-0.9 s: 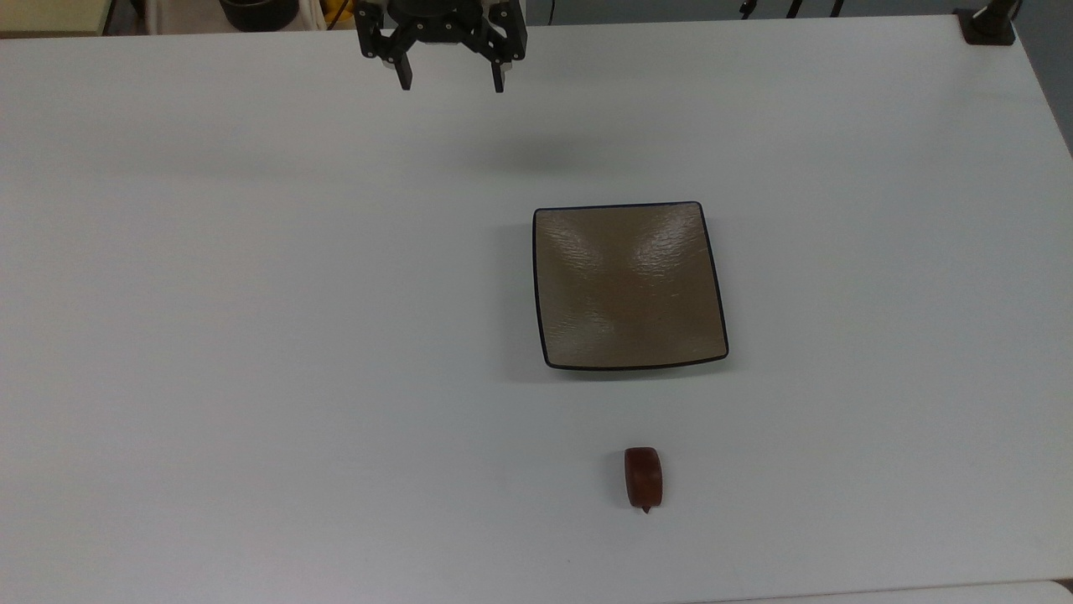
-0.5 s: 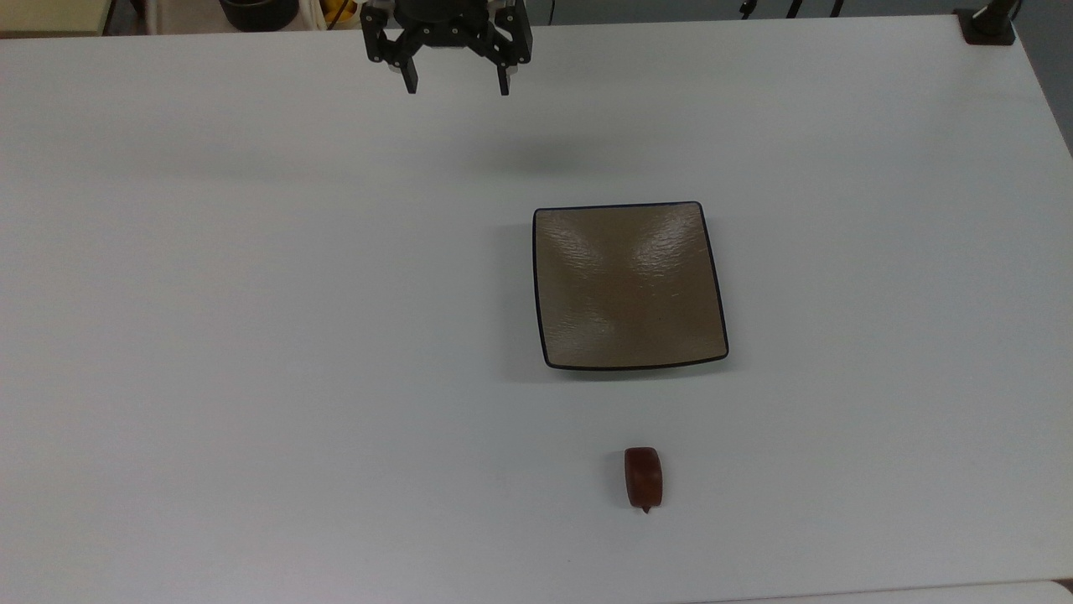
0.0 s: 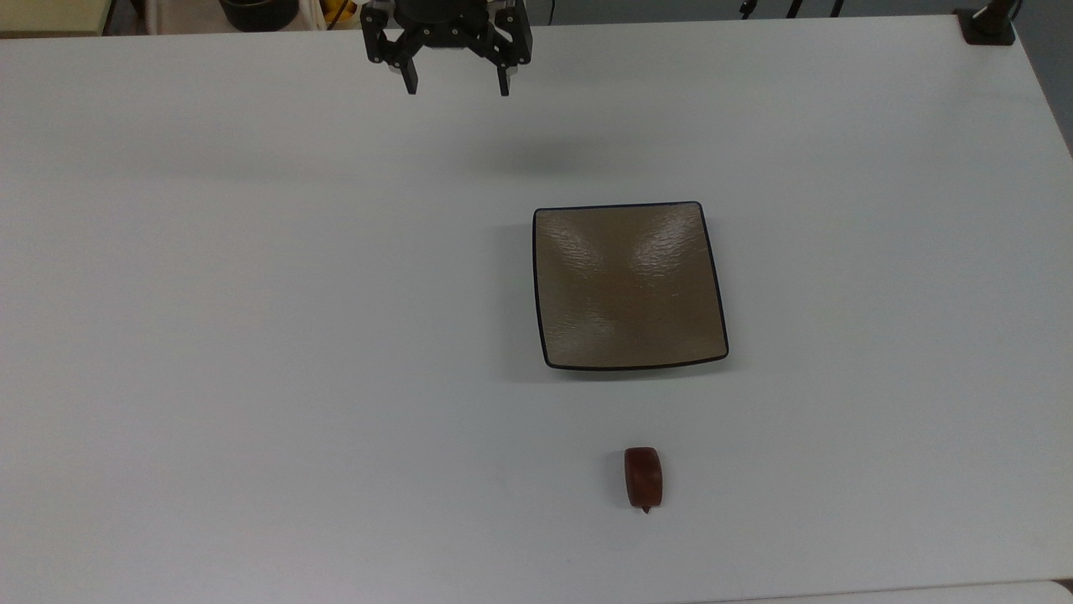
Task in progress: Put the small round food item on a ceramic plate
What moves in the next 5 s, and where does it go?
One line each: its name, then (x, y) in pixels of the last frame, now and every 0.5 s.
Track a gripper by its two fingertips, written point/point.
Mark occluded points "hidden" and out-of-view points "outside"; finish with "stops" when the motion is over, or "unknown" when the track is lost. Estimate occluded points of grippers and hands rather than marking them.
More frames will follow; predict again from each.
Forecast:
small reddish-brown sausage: (644, 478) (644, 478) (644, 478) (644, 478) (644, 478) (644, 478) (644, 478) (636, 478) (649, 477) (651, 429) (622, 364)
gripper: (418, 89)/(501, 90) (440, 184)/(525, 184) (509, 270)/(597, 272) (569, 368)/(658, 370) (568, 438)/(652, 448) (578, 459)/(658, 467) (597, 461)/(678, 466) (608, 472)/(658, 475) (647, 475)/(658, 475) (640, 428)/(652, 429) (602, 366)/(614, 367)

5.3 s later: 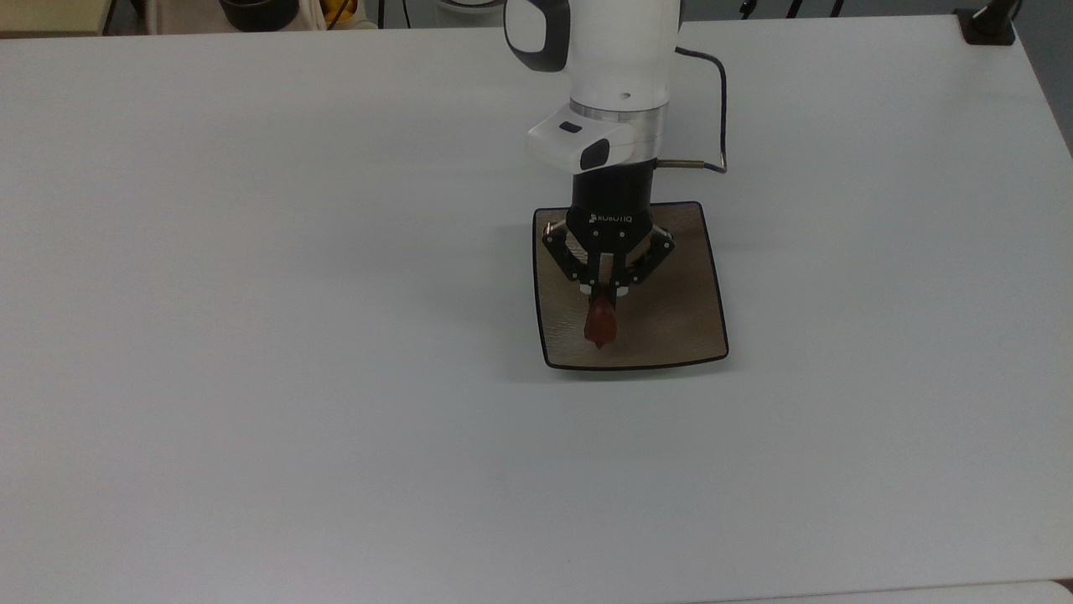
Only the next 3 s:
small reddish-brown sausage: (602, 319) (606, 295) (620, 287) stops
gripper: (596, 313)/(608, 314) (599, 291)/(615, 293) (577, 276)/(646, 281) (557, 241)/(630, 250) (506, 111)/(583, 105) (414, 68)/(496, 71) (388, 72)/(471, 77)

